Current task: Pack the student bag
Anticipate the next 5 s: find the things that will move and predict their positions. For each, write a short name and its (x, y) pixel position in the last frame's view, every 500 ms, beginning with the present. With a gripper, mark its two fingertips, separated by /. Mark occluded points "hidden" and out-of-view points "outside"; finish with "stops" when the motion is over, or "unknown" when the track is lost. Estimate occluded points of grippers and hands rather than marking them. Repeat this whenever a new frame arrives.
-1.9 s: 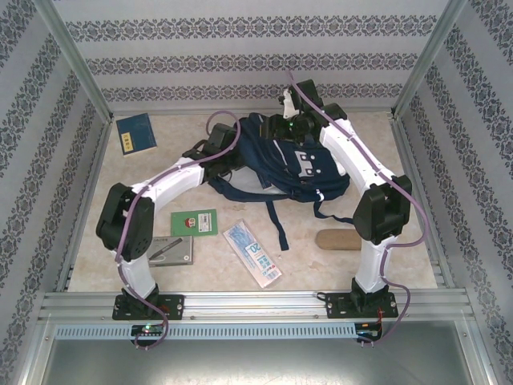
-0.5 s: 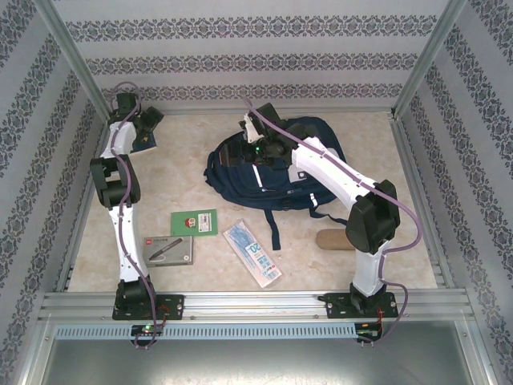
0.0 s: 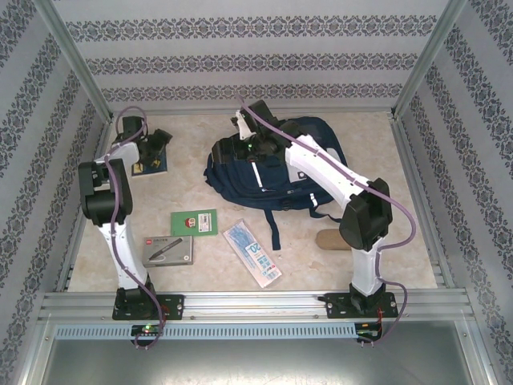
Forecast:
dark blue book with yellow label: (149, 155) (161, 167) (174, 178) (182, 185) (185, 184) (185, 185) (185, 185) (184, 186) (181, 185) (177, 180) (187, 162)
robot's left gripper: (159, 161)/(169, 142) (186, 189)/(197, 169) (178, 190)/(191, 172) (156, 190)/(168, 176) (166, 194)/(170, 190) (166, 196)/(170, 191) (165, 199)/(169, 194) (166, 200)/(169, 196) (166, 201)/(169, 197) (166, 200)/(170, 197) (168, 195)/(177, 182)
robot's right gripper: (217, 157)/(242, 156) (207, 162)/(228, 165) (194, 168)/(207, 170) (196, 176)/(208, 179) (196, 179)/(204, 181) (197, 182)/(206, 183) (196, 184)/(207, 184) (196, 189)/(208, 189) (191, 188)/(202, 190) (175, 184)/(181, 187) (191, 174)/(192, 175)

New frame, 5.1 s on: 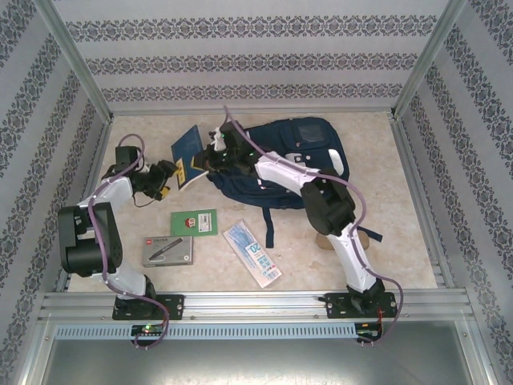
dark blue book with yellow label: (190, 158) (201, 124) (209, 122) (202, 120) (196, 121) (194, 137) (192, 145) (190, 153) (202, 162) (223, 164) (244, 166)
robot's left gripper: (169, 188)/(178, 173) (182, 156)/(184, 136) (183, 144)/(183, 125) (188, 140)/(187, 125) (187, 126)/(186, 123) (185, 137)/(185, 135) (181, 146)/(182, 144) (180, 152)/(181, 150) (192, 162)/(193, 160) (235, 154)/(236, 152) (267, 157)/(271, 153)
robot's right gripper: (193, 165)/(194, 166) (207, 130)/(208, 132) (215, 133)/(216, 135) (203, 126)/(204, 127) (202, 132)/(203, 135) (233, 145)/(241, 149) (231, 162)/(242, 159) (242, 167)/(242, 167) (253, 139)/(253, 139) (263, 126)/(263, 126) (263, 126)/(263, 126)

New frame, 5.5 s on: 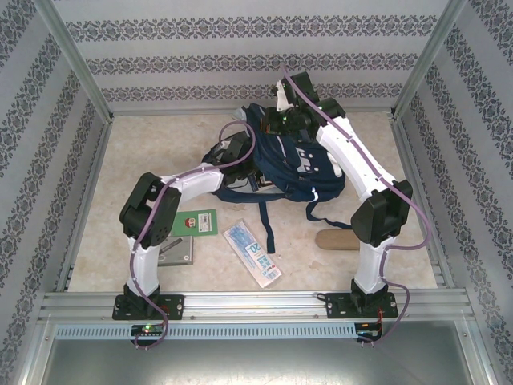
navy backpack: (279, 158) (280, 158) (281, 158) (290, 160) (289, 161) (284, 162) (282, 165) stops
robot's left gripper: (250, 167)/(264, 158) (241, 169)/(244, 168) (243, 173)/(244, 172) (264, 165)/(266, 164) (270, 167)/(276, 162) (248, 166)/(258, 158) (217, 172)/(231, 162) (170, 197)/(186, 185) (165, 221)/(181, 209) (168, 230)/(184, 219) (172, 230)/(185, 221)
robot's right gripper: (264, 127)/(264, 127) (262, 129)/(262, 129) (263, 131)/(263, 131) (264, 133)/(264, 133) (265, 133)/(265, 133) (260, 130)/(260, 130) (258, 134)/(265, 133) (235, 158)/(246, 157) (216, 206)/(226, 206) (211, 224)/(221, 224) (209, 223)/(216, 224)

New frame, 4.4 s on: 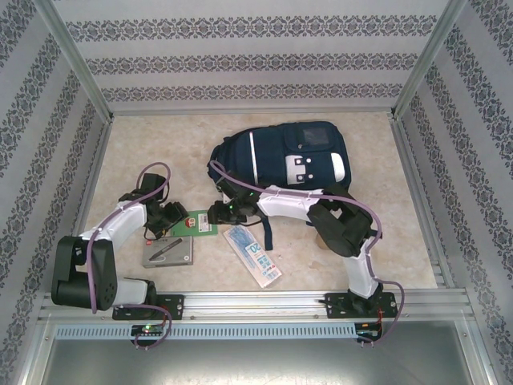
green notebook: (194, 223) (194, 223) (197, 219) (201, 215) (205, 210) (207, 208) (207, 211) (207, 215) stops
robot's left gripper: (168, 230)/(183, 218) (172, 231)/(185, 221) (174, 221)/(185, 212) (180, 219)/(187, 212) (186, 209)/(192, 204) (189, 202)/(196, 196) (186, 200)/(194, 195) (180, 218)/(191, 210) (175, 225)/(187, 217) (179, 228)/(190, 219) (188, 223)/(197, 214)
robot's right gripper: (212, 221)/(221, 221) (209, 223)/(216, 224) (211, 221)/(218, 222) (214, 218)/(221, 219) (217, 216)/(224, 217) (217, 215)/(225, 216) (216, 214)/(224, 216) (214, 205)/(226, 206) (218, 207)/(230, 208) (218, 211)/(229, 212) (218, 211)/(228, 212)

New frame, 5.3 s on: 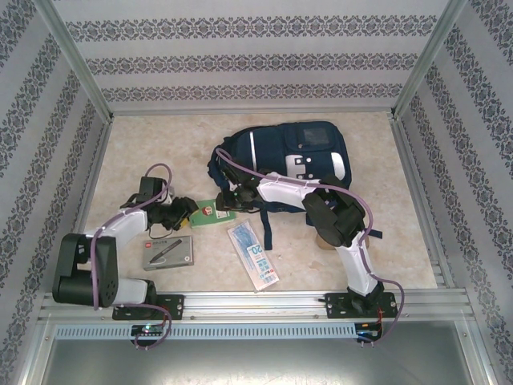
green notebook: (212, 213) (213, 209) (189, 220) (186, 221) (191, 216) (196, 212) (201, 208) (207, 207) stops
robot's left gripper: (191, 218)/(199, 210) (191, 210)/(199, 202) (200, 193)/(208, 187) (161, 208)/(173, 198) (158, 229)/(169, 217) (170, 221)/(177, 211) (179, 205)/(186, 197) (185, 207)/(193, 200) (191, 203)/(199, 197) (190, 203)/(199, 198) (190, 203)/(197, 195)
robot's right gripper: (220, 209)/(230, 210) (221, 208)/(231, 209) (213, 210)/(223, 211) (210, 213)/(220, 214) (202, 216)/(212, 216) (202, 217)/(212, 217) (211, 211)/(221, 212) (215, 209)/(225, 210) stops

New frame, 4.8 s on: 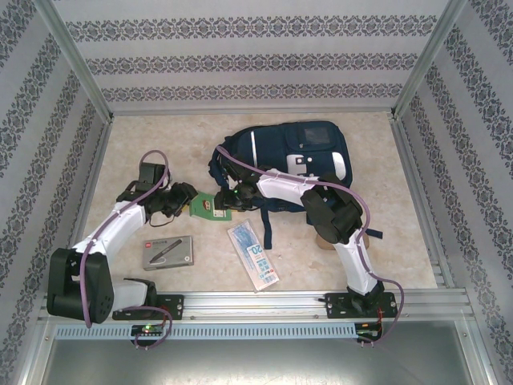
navy backpack: (283, 166) (283, 166) (283, 166) (283, 166) (283, 166) (283, 166) (283, 166) (283, 166) (283, 166) (281, 165) (269, 160)
green notebook: (210, 207) (211, 206) (212, 207) (214, 205) (213, 205) (205, 193) (189, 177) (188, 177) (187, 178) (190, 175) (210, 159)
robot's left gripper: (190, 204)/(197, 196) (191, 203)/(199, 198) (190, 207)/(197, 199) (195, 201)/(203, 197) (203, 206)/(206, 205) (199, 194)/(202, 192) (181, 181)/(185, 178) (178, 181)/(182, 179) (177, 183)/(181, 180) (180, 179)/(184, 176) (204, 164)/(206, 161)
robot's right gripper: (217, 209)/(228, 210) (218, 209)/(228, 210) (219, 208)/(229, 210) (220, 208)/(230, 209) (218, 207)/(229, 209) (210, 191)/(223, 191) (219, 158)/(233, 155) (236, 170)/(248, 165) (244, 169)/(244, 169) (247, 147)/(247, 147) (249, 133)/(249, 133)

